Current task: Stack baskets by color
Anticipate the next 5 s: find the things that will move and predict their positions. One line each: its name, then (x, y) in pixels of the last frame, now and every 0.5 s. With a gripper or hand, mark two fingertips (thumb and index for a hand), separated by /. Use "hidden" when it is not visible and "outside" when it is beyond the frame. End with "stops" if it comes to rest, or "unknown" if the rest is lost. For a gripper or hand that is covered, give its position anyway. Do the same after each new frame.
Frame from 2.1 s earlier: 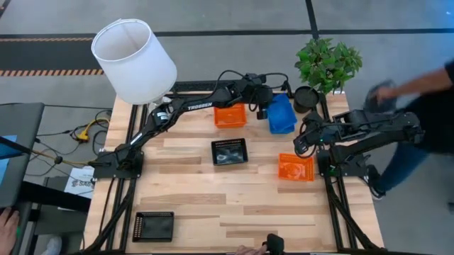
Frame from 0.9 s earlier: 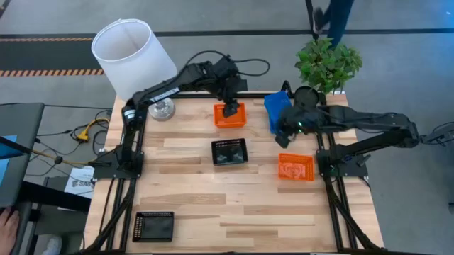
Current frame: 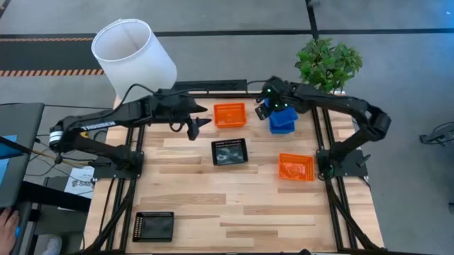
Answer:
robot's left gripper: (207, 110)/(211, 119) (206, 114)/(210, 123) (207, 118)/(210, 128) (207, 122)/(210, 133) (206, 126)/(207, 136) (205, 125)/(208, 135) (204, 123)/(208, 133) (212, 136)/(215, 145) (214, 132)/(218, 140) (216, 135)/(218, 144) (210, 146)/(211, 156)
robot's right gripper: (260, 110)/(269, 105) (264, 113)/(272, 109) (270, 108)/(271, 108) (278, 109)/(278, 109) (271, 116)/(272, 116) (267, 112)/(274, 111) (253, 111)/(261, 108) (258, 112)/(258, 111) (261, 111)/(261, 111) (261, 107)/(261, 107) (255, 117)/(255, 116)

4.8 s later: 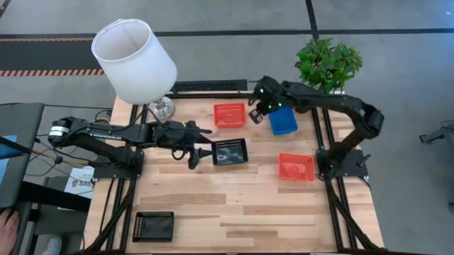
black plastic basket: (153, 227) (153, 227) (153, 227) (153, 227) (153, 227) (153, 227) (175, 204) (219, 157) (230, 146) (227, 148) (228, 150)
robot's left gripper: (213, 142)/(215, 151) (209, 150)/(210, 159) (189, 190)/(185, 200) (169, 205)/(166, 215) (170, 205)/(168, 216) (164, 210)/(162, 220) (170, 205)/(170, 205) (217, 144)/(217, 144) (235, 138)/(235, 138) (233, 135)/(233, 135) (233, 135)/(233, 135)
robot's right gripper: (256, 108)/(256, 108) (257, 131)/(257, 131) (265, 151)/(265, 151) (263, 153)/(263, 152) (263, 152)/(264, 151) (265, 153)/(265, 152) (265, 150)/(265, 149) (267, 151)/(267, 150) (275, 155)/(276, 154) stops

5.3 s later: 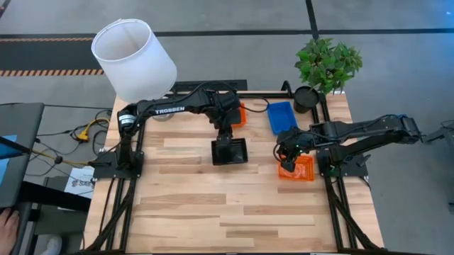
robot's left gripper: (232, 133)/(232, 137) (225, 128)/(226, 133) (210, 141)/(210, 145) (207, 151)/(207, 155) (202, 147)/(204, 155) (199, 147)/(201, 159) (194, 145)/(196, 157) (191, 146)/(194, 157) stops
robot's right gripper: (276, 153)/(277, 152) (277, 153)/(277, 153) (282, 156)/(283, 152) (295, 161)/(297, 152) (298, 161)/(300, 153) (295, 164)/(299, 157) (289, 159)/(292, 151) (291, 158)/(291, 151) (290, 154)/(291, 147) (292, 154)/(293, 147) (291, 154)/(291, 153)

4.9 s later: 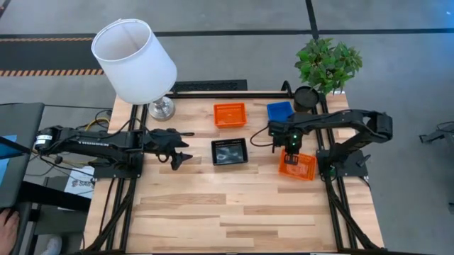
orange plastic basket: (298, 165) (271, 141) (241, 116) (231, 107) (231, 107) (232, 111) stops
hand on the right: outside outside outside (257, 250)/(254, 241) (255, 245)/(250, 235) (252, 246)/(247, 235) (251, 245)/(245, 233) stops
robot's left gripper: (189, 146)/(193, 156) (189, 146)/(192, 157) (195, 136)/(199, 146) (195, 135)/(199, 143) stops
robot's right gripper: (291, 154)/(292, 152) (274, 143)/(274, 143) (239, 104)/(239, 104) (228, 96)/(228, 96) (227, 96)/(227, 96) (227, 100)/(227, 99) (226, 101)/(226, 95) (229, 102)/(228, 94) (230, 105)/(229, 98) (230, 99)/(230, 98) (228, 103)/(228, 103)

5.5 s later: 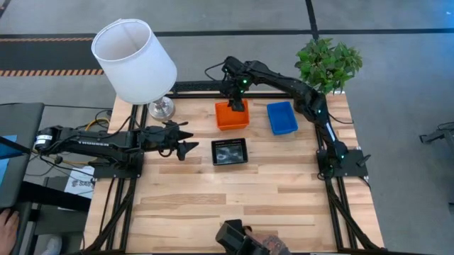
hand on the right: (251, 243)/(245, 229) (251, 248)/(246, 236) (254, 250)/(249, 239) (258, 251)/(253, 240) outside outside outside outside outside outside outside
robot's left gripper: (194, 135)/(199, 143) (194, 136)/(199, 143) (194, 136)/(199, 143) (195, 138)/(199, 146) (200, 122)/(202, 134) (178, 117)/(180, 129) (180, 124)/(182, 132) (172, 125)/(174, 133) (170, 126)/(173, 135) (174, 130)/(175, 136) (176, 134)/(177, 136)
robot's right gripper: (228, 108)/(227, 99) (228, 110)/(227, 103) (229, 110)/(228, 107) (230, 112)/(231, 102) (243, 123)/(243, 115) (267, 123)/(268, 117) (281, 120)/(281, 119) (280, 130)/(280, 130) (278, 130)/(278, 130) (279, 139)/(279, 139) (283, 139)/(283, 139)

